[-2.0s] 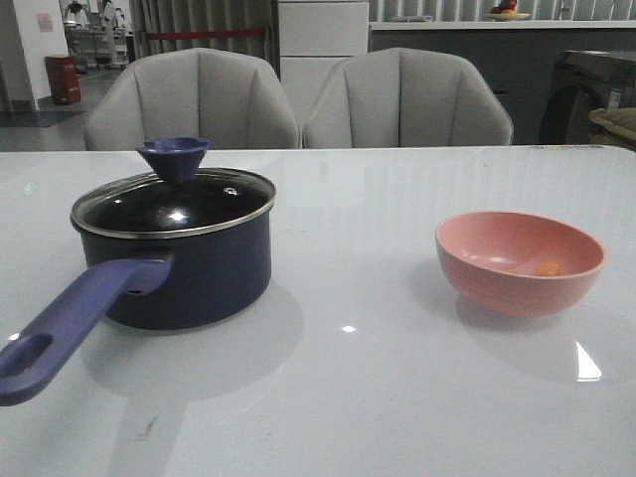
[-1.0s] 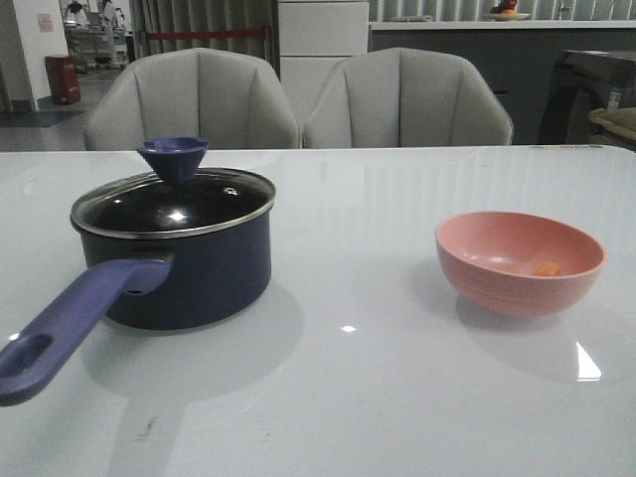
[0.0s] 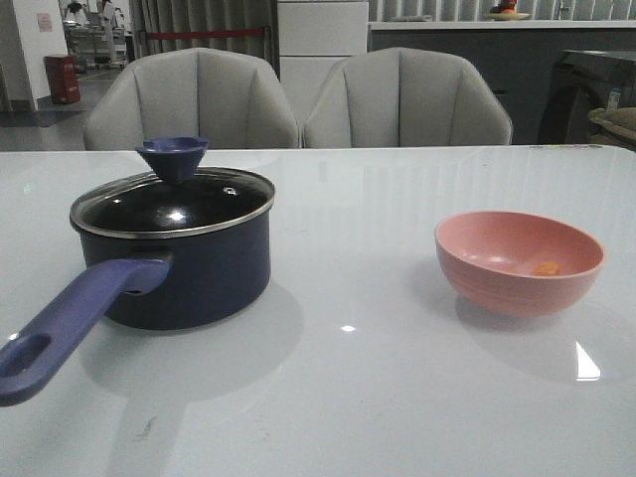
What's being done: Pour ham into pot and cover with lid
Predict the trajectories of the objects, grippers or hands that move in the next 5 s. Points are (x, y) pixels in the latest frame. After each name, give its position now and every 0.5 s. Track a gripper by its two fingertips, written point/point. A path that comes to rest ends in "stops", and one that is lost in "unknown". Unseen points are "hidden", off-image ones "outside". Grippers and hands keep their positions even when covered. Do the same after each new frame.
glass lid with blue knob: (173, 196) (173, 196) (173, 196) (173, 196) (173, 196) (173, 196) (173, 196) (173, 196) (173, 196) (172, 195) (162, 134)
left gripper: outside outside outside outside outside (44, 51)/(148, 55) (120, 103)/(214, 112) (130, 137)/(217, 145) (137, 170)/(218, 177) (140, 172)/(211, 177) (126, 109)/(199, 115)

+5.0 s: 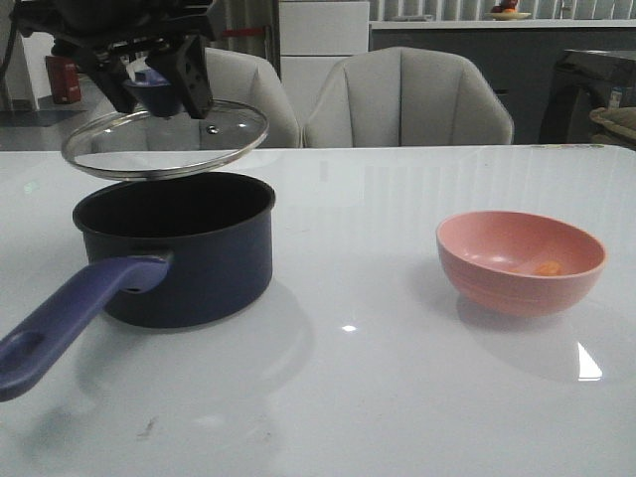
glass lid with blue knob: (165, 134) (17, 117) hidden (2, 273) (4, 282) (11, 287) stops
left gripper: (128, 109)/(202, 115) (2, 90)/(37, 92) outside outside outside outside outside outside outside outside outside

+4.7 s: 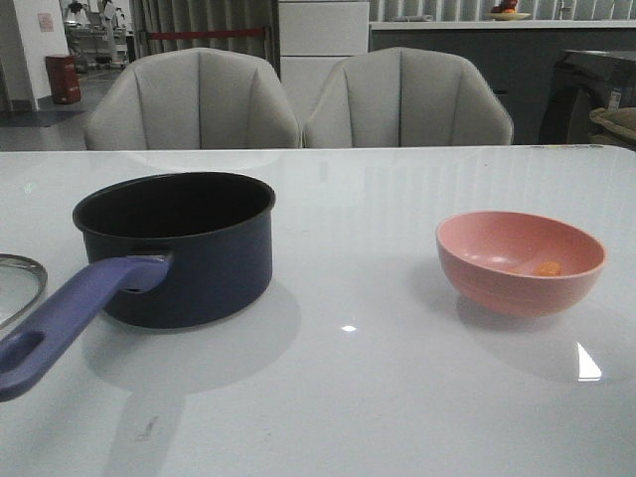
pink bowl: (521, 262) (521, 262) (521, 262) (521, 262) (521, 262) (518, 262) (496, 187) (370, 88) (269, 51) (221, 43) (174, 36)
orange ham slices: (539, 273) (539, 273) (539, 273) (539, 273) (539, 273) (534, 273) (502, 204) (373, 111) (275, 80) (228, 80) (182, 79)
right gripper: outside outside outside (604, 165)/(634, 173) (576, 217)/(627, 226) (564, 259)/(606, 267) (543, 193)/(573, 199) (422, 88)/(451, 93) (314, 41)/(342, 45) (249, 22)/(277, 25) (186, 3)/(213, 5)

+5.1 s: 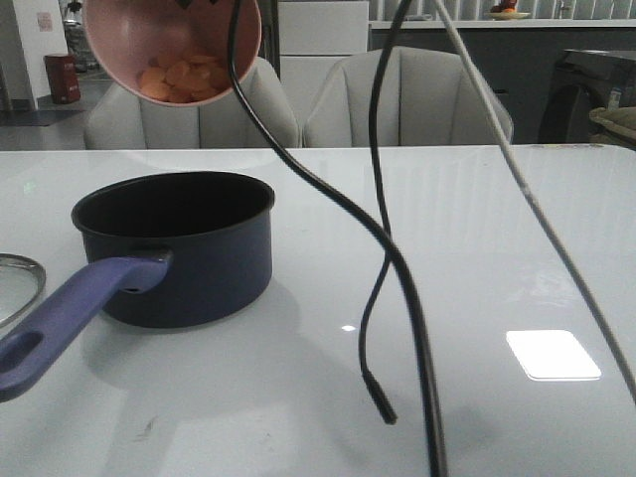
pink bowl: (171, 35) (150, 48) (141, 43) (139, 50) (148, 64) (152, 53) (151, 26) (145, 42) (245, 44) (384, 57) (504, 120)
orange ham slices: (182, 79) (163, 89) (154, 84) (155, 91) (164, 106) (171, 120) (179, 149) hidden hidden hidden hidden
right gripper: (183, 5)/(211, 6) (162, 33)/(190, 33) (156, 27)/(183, 26) (159, 38)/(186, 36) (173, 66)/(198, 62) (179, 70)/(203, 64) (179, 51)/(203, 46) (172, 63)/(197, 57) (284, 44)/(310, 43) (435, 41)/(463, 46) (562, 119)/(591, 123)

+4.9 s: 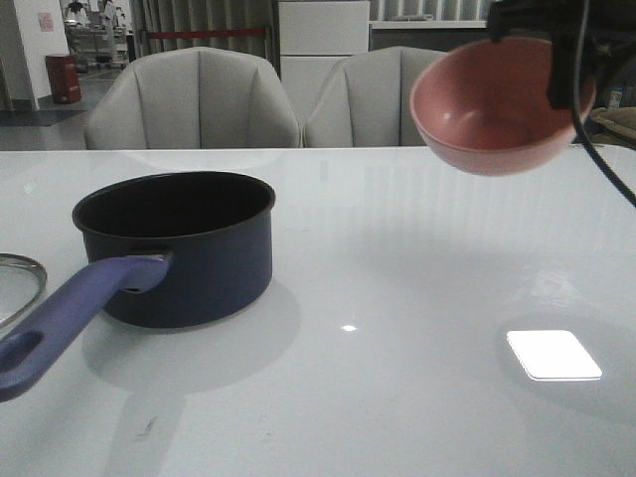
pink bowl: (501, 105) (515, 170) (529, 235) (538, 273) stops
right gripper: (560, 105)/(587, 110) (565, 165)/(606, 170) (570, 225)/(625, 229) (573, 259)/(634, 263) outside outside outside outside outside outside outside

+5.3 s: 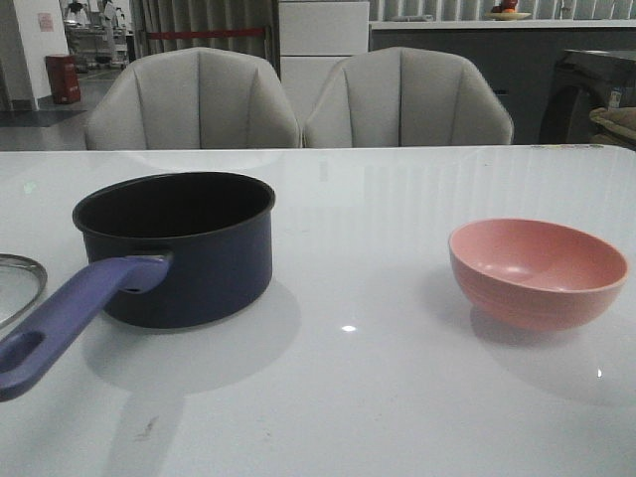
glass lid with blue knob: (12, 288) (12, 288) (12, 288) (12, 288) (12, 288) (14, 223) (59, 184) (134, 166) (172, 188) (174, 194) (175, 195)
left gripper: outside outside outside outside outside outside outside (111, 125)/(184, 130) (140, 154)/(212, 157) (146, 161)/(218, 164) (145, 158)/(222, 159)

